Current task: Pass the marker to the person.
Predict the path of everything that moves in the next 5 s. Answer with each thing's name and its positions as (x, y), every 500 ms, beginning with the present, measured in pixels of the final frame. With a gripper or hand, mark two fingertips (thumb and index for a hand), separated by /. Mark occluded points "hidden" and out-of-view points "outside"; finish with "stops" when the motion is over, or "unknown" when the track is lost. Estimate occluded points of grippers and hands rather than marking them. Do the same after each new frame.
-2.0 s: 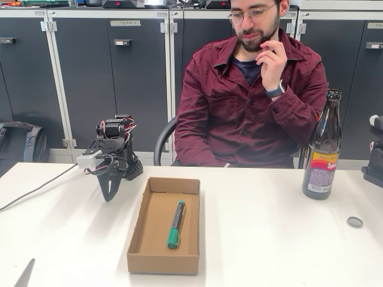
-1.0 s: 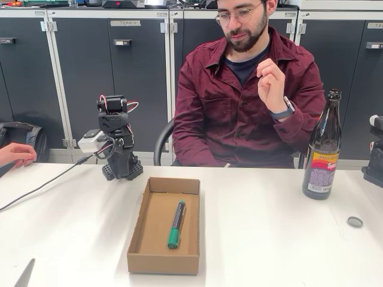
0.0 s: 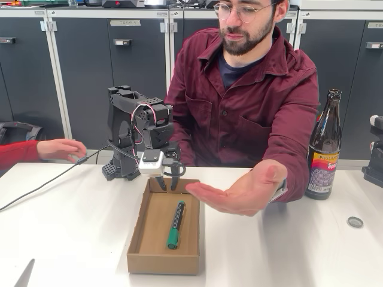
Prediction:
green-capped marker: (177, 224) (177, 224) (177, 224) (174, 225) (171, 225) (168, 225) (167, 209) (166, 192) (170, 177) (178, 164) (186, 150)
hand with smartwatch on the right: (273, 169)/(189, 185) (258, 173)/(175, 192) (261, 173)/(181, 193) (265, 170)/(186, 190) (270, 166)/(191, 186) (274, 163)/(195, 183) (268, 163)/(190, 182) (261, 164)/(184, 181) (252, 165)/(176, 180) (241, 167)/(165, 179) (230, 169)/(155, 177)
hand with red sleeve on the left: (75, 161)/(84, 155) (108, 145)/(117, 138) (109, 143)/(120, 133) (97, 150)/(110, 136) (84, 156)/(100, 140) (71, 162)/(90, 143) (75, 161)/(90, 149) (79, 160)/(91, 154) outside outside outside
gripper: (167, 192)/(173, 191) (171, 205)/(181, 205) (173, 211)/(184, 210) (176, 213)/(188, 212) (170, 216)/(182, 216) (161, 221)/(173, 220) (161, 224)/(167, 223) (159, 217)/(165, 216) (164, 172)/(170, 170) (165, 156)/(172, 153) (187, 162)/(193, 158)

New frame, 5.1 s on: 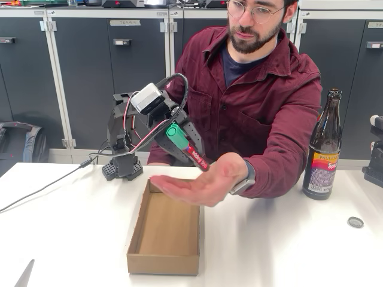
green-capped marker: (187, 148) (188, 170) (189, 167) (186, 177) (191, 190) (205, 193) (226, 150) (245, 94) (258, 46) (265, 18) hidden
hand with smartwatch on the right: (228, 169)/(153, 177) (233, 168)/(159, 173) (230, 168)/(157, 169) (231, 171)/(164, 183) (238, 184)/(178, 197) (220, 175)/(193, 166) (232, 142)/(212, 131) (247, 97)/(229, 87) (252, 55)/(243, 46) (252, 35)/(247, 30) (243, 48)/(238, 50)
gripper: (190, 162)/(196, 157) (202, 178)/(206, 173) (210, 176)/(215, 171) (207, 186)/(218, 176) (208, 194)/(223, 182) (193, 166)/(208, 153) (181, 159)/(196, 146) (179, 158)/(194, 145) (177, 160)/(192, 147) (175, 161)/(190, 148) (173, 162)/(188, 150)

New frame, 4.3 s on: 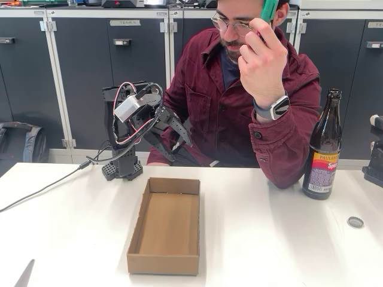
green-capped marker: (265, 18) hidden hidden hidden hidden (238, 71) (236, 72) (233, 75) (232, 76) (233, 72) (229, 79)
hand with smartwatch on the right: (255, 30)/(251, 22) (247, 43)/(242, 42) (238, 56)/(232, 62) (231, 66)/(224, 76) (230, 64)/(219, 66) (229, 61)/(215, 57) (226, 63)/(214, 61) (224, 68)/(217, 73) (222, 70)/(217, 77) (223, 66)/(216, 74) (218, 72)/(212, 81)
gripper: (176, 160)/(191, 148) (172, 162)/(187, 150) (171, 162)/(186, 150) (171, 163)/(187, 151) (172, 162)/(187, 150) (173, 163)/(189, 151) (173, 166)/(189, 154) (202, 158)/(218, 145) (195, 161)/(211, 148) (184, 168)/(200, 156) (179, 169)/(195, 157)

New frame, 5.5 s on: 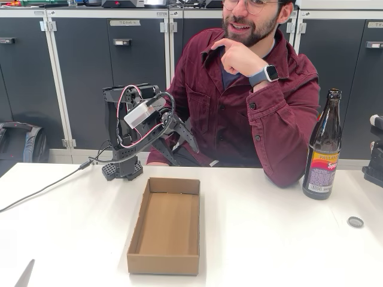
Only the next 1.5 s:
green-capped marker: hidden (220, 83) (218, 75) hidden
hand with smartwatch on the right: (226, 53)/(211, 48) (214, 72)/(207, 86) (211, 69)/(201, 82) (225, 56)/(219, 61)

